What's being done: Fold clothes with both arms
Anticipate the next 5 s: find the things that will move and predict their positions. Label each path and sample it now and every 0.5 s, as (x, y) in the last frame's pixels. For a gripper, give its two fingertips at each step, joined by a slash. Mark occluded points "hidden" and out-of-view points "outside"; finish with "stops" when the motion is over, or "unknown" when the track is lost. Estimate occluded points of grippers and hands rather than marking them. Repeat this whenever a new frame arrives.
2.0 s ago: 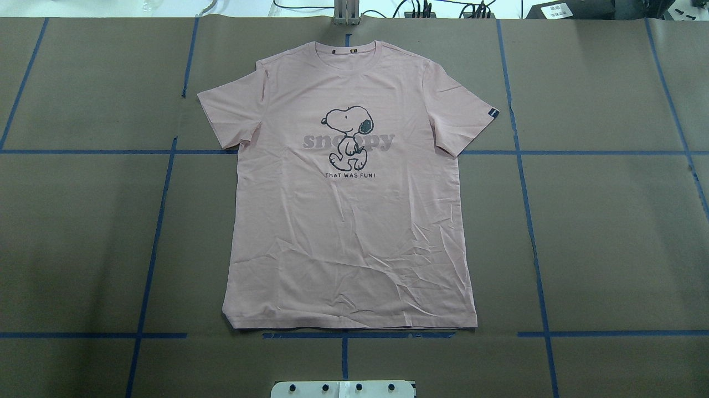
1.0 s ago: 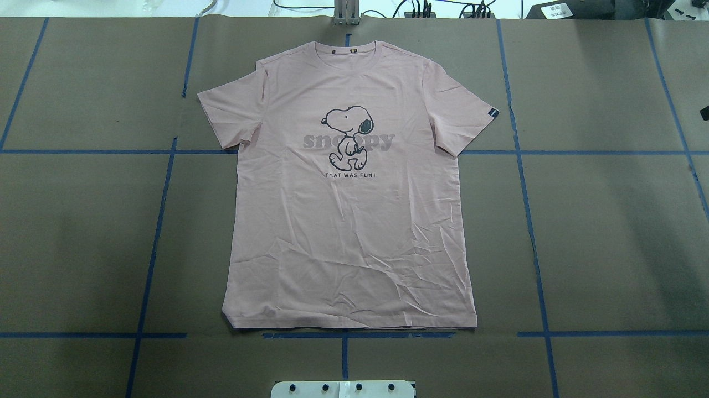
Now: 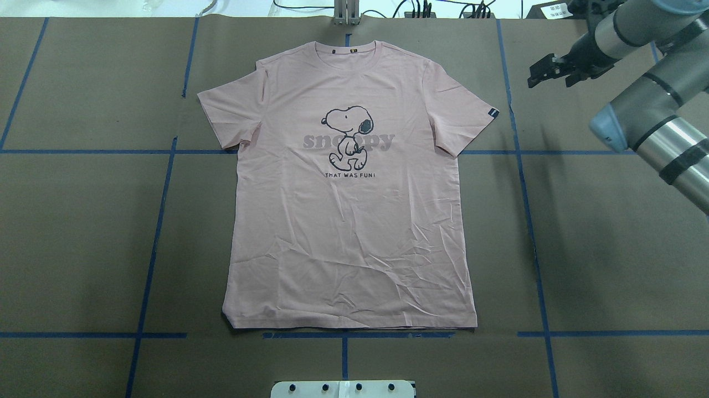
robot's left gripper: outside outside outside outside outside outside outside outside outside outside/(5, 50) (87, 51)/(129, 52)
robot's right gripper: (527, 85)/(562, 84) (482, 102)/(516, 100) (480, 112)/(512, 110) (479, 112)/(510, 109) (478, 113)/(506, 110) (488, 110)/(489, 110) (466, 94)/(467, 94) (411, 97)/(412, 96) (384, 103)/(396, 100) (374, 106)/(409, 100) (394, 99)/(435, 95)

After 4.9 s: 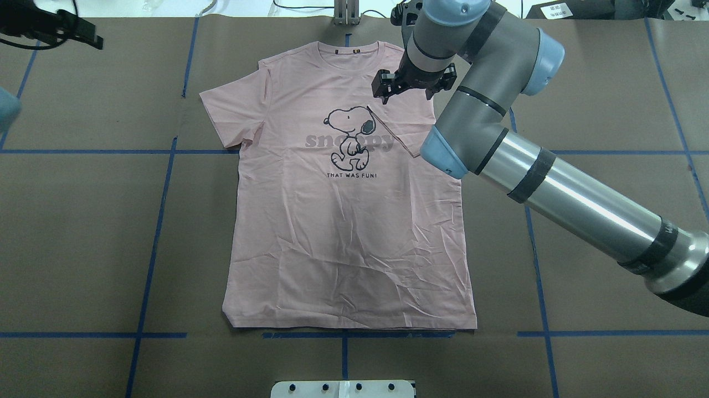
robot's left gripper: (63, 44)/(104, 47) (166, 77)/(203, 74) (186, 96)/(220, 95) (194, 97)/(219, 96) (210, 93)/(212, 92) (238, 79)/(239, 79) (299, 76)/(299, 75) (312, 84)/(315, 83) (299, 91)/(333, 82) (244, 128)/(285, 120) (213, 150)/(256, 144)
robot's right gripper: (387, 101)/(428, 96) (417, 92)/(459, 91) (426, 86)/(468, 86) (428, 85)/(470, 85) (428, 84)/(470, 84) (429, 85)/(471, 85) (429, 85)/(471, 85) (431, 86)/(473, 86) (433, 88)/(474, 90) (452, 132)/(492, 140) (454, 227)/(495, 236)

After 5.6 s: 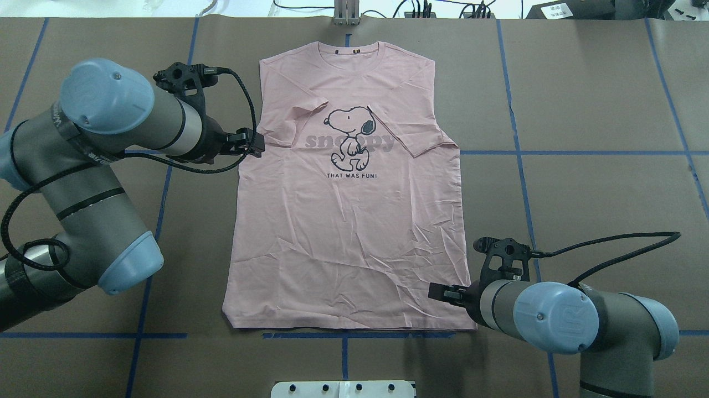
robot's left gripper: (214, 158)/(258, 152) (215, 158)/(258, 153) (215, 158)/(258, 153) (215, 158)/(259, 153) (216, 159)/(260, 154) (217, 159)/(260, 154) (219, 195)/(261, 184) (231, 286)/(272, 267) (227, 324)/(268, 303) (220, 327)/(258, 308) (214, 326)/(248, 309)
robot's right gripper: (438, 290)/(480, 298) (445, 301)/(487, 308) (446, 309)/(486, 316) (447, 311)/(484, 317) (457, 314)/(475, 317) (464, 318)/(464, 318) (460, 309)/(460, 309) (456, 298)/(457, 298) stops

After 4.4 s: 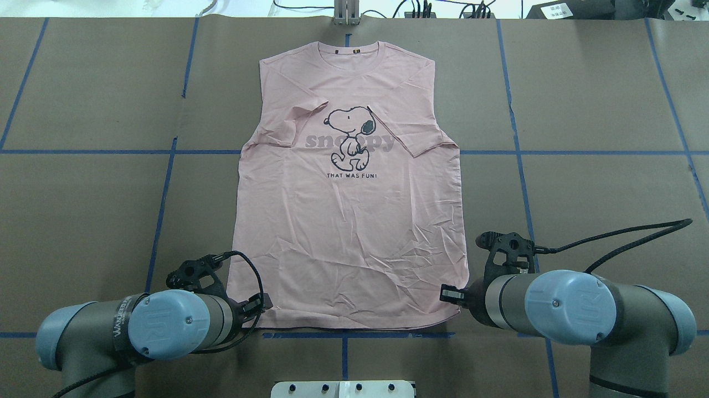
pink Snoopy T-shirt: (349, 191) (349, 191) (349, 191) (348, 193) (347, 195) (350, 235) (352, 258) (351, 228) (348, 198) (347, 183) (347, 179)
robot's left gripper: (223, 327)/(262, 307) (213, 327)/(249, 309) (221, 324)/(244, 312) (235, 317)/(235, 317) (224, 319)/(225, 319) (217, 360)/(217, 360) (202, 391)/(203, 391) (217, 323)/(218, 323) (217, 217)/(218, 217) (219, 142)/(220, 142) (223, 126)/(224, 126)
robot's right gripper: (456, 297)/(457, 297) (455, 297)/(456, 297) (455, 296)/(456, 297) (456, 296)/(457, 296) (461, 301)/(462, 301) (482, 346)/(483, 346) (512, 371)/(513, 372) (483, 291)/(484, 291) (464, 176)/(465, 176) (452, 116)/(453, 116) (450, 106)/(451, 106)

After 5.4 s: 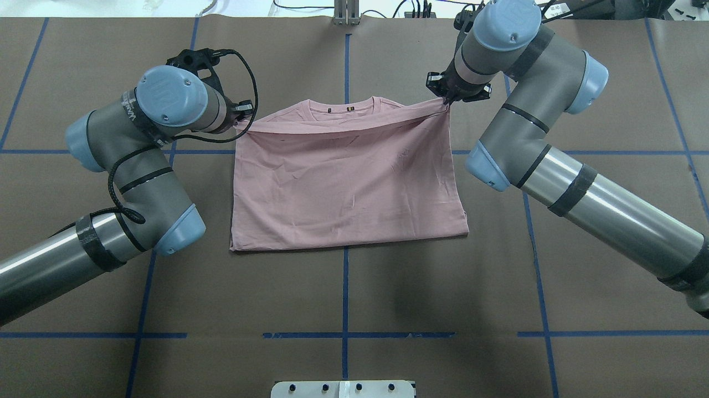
pink Snoopy T-shirt: (347, 176) (347, 176) (347, 176) (347, 176) (347, 176) (347, 176) (347, 176) (347, 176) (347, 176) (355, 183) (391, 218)
robot's left gripper: (232, 121)/(233, 121) (232, 124)/(234, 123) (225, 129)/(253, 119) (232, 131)/(271, 117) (249, 145)/(289, 130) (253, 152)/(293, 137) (255, 155)/(295, 140) (256, 155)/(296, 140) (256, 156)/(296, 141) (257, 156)/(297, 141) (261, 159)/(301, 144)
robot's right gripper: (446, 101)/(447, 101) (440, 99)/(440, 99) (434, 100)/(451, 103) (426, 109)/(464, 117) (438, 160)/(476, 172) (443, 195)/(481, 205) (441, 210)/(479, 220) (440, 216)/(472, 223) (456, 220)/(458, 221) (465, 229)/(466, 229) (504, 289)/(504, 289)

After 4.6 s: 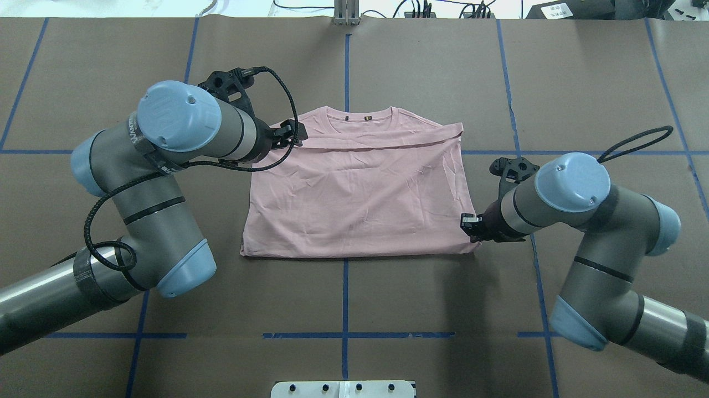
pink Snoopy T-shirt: (359, 187) (403, 229) (411, 247) (417, 261) (421, 273) stops
robot's left gripper: (258, 156)/(298, 141) (262, 160)/(302, 145) (268, 169)/(309, 155) (279, 208)/(319, 193) (271, 255)/(309, 235) (271, 281)/(308, 260) (273, 285)/(308, 265) (281, 281)/(302, 270) (282, 281)/(301, 270) (290, 275)/(293, 274) (289, 261)/(289, 260)
robot's right gripper: (474, 239)/(475, 239) (512, 311)/(513, 311) (515, 386)/(517, 386) (465, 353)/(505, 360) (452, 262)/(495, 276) (452, 237)/(494, 253) stops

